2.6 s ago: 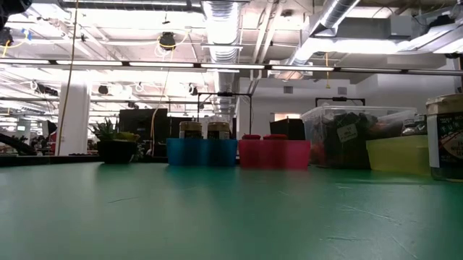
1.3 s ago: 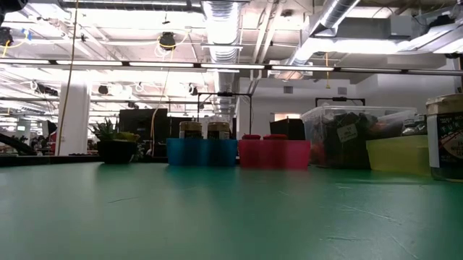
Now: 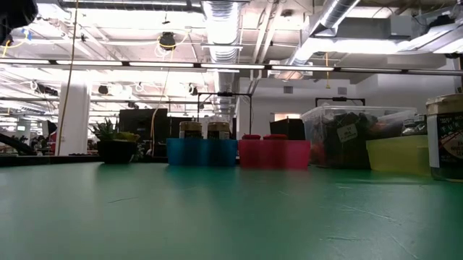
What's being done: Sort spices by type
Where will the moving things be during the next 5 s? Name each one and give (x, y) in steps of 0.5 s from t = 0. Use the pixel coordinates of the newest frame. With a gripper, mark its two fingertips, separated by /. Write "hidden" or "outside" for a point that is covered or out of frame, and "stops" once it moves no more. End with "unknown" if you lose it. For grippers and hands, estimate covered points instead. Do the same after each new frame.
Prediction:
spice jar with tan lid and dark label: (449, 137) (449, 137) (449, 137) (449, 137) (449, 137) (449, 137) (449, 137) (448, 137) (421, 132) (310, 108) (263, 100)
robot's left gripper: outside (5, 24)/outside (86, 45)/(75, 13) (108, 48)/(106, 21) (116, 55)/(112, 32) (116, 56)/(111, 33) (116, 56)/(111, 32) (115, 56)/(111, 32) (115, 56)/(112, 32) (115, 57)/(113, 32) (103, 65)/(103, 41)
robot's right gripper: outside (328, 2)/(355, 20) (406, 16)/(397, 37) outside/(423, 72) outside/(428, 81) outside/(441, 93) outside/(447, 119) outside/(443, 134) outside/(431, 140) (319, 105)/(313, 117) (216, 87)/(227, 97)

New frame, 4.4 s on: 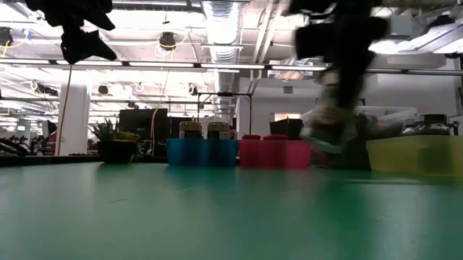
spice jar with tan lid and dark label: (333, 110) (272, 102) (224, 95) (228, 106) (231, 118) (232, 128) (229, 134) (226, 141) stops
spice jar with tan lid: (218, 143) (218, 143) (218, 143) (217, 143) (215, 142) (212, 142) (210, 142) stops
robot's left gripper: (115, 57)/(113, 32) (106, 64)/(106, 40) (102, 67)/(101, 44) (103, 69)/(103, 47) (105, 64)/(106, 42) (108, 60)/(109, 37) (108, 60)/(109, 38) (108, 60)/(109, 38) (115, 43)/(119, 21) (116, 39)/(122, 20) (122, 42)/(127, 28)
robot's right gripper: (345, 105)/(337, 118) (227, 94)/(236, 103) (211, 92)/(226, 100) (214, 110)/(228, 118) (223, 120)/(236, 126) (226, 121)/(238, 128) (224, 121)/(236, 127) (224, 120)/(236, 126) (235, 77)/(246, 87) (252, 45)/(263, 63) (290, 28)/(300, 56)

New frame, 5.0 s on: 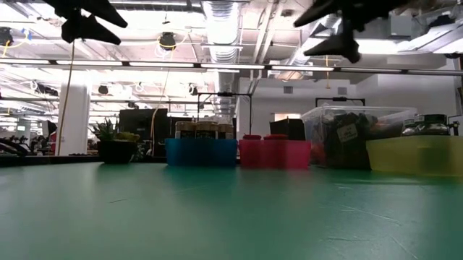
robot's left gripper: (122, 42)/(127, 28) (120, 36)/(117, 17) (109, 68)/(109, 49) (107, 78)/(107, 60) (107, 77)/(107, 59) (107, 77)/(107, 59) (107, 77)/(107, 60) (106, 81)/(106, 64) (98, 98)/(98, 87) (91, 111)/(90, 104) (91, 111)/(90, 104)
robot's right gripper: (290, 28)/(300, 56) (335, 20)/(340, 53) (359, 36)/(361, 68) (362, 48)/(365, 78) (379, 50)/(378, 84) outside/(380, 11) outside/(377, 17) (402, 41)/(370, 69) stops

